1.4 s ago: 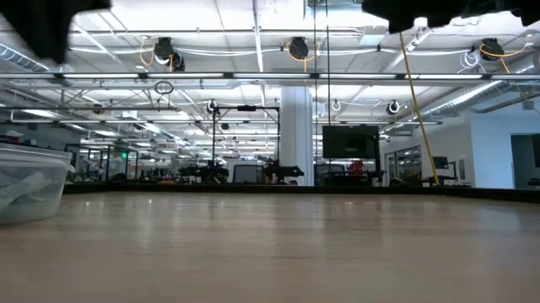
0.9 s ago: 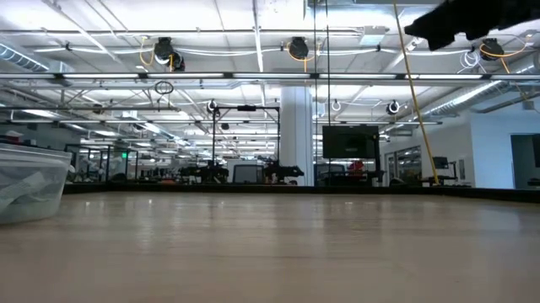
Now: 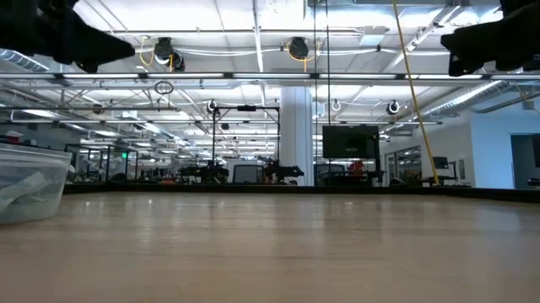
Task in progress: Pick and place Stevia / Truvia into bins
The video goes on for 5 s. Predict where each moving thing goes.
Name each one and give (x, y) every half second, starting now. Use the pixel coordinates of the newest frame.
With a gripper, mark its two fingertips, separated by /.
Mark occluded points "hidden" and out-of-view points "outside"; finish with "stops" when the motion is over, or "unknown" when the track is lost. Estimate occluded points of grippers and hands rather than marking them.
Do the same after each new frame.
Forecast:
robot's left gripper: (135, 53)/(131, 49) (129, 56)/(124, 50) (130, 77)/(125, 72) stops
robot's right gripper: (457, 33)/(446, 38) (451, 49)/(441, 54) (451, 65)/(440, 69) stops

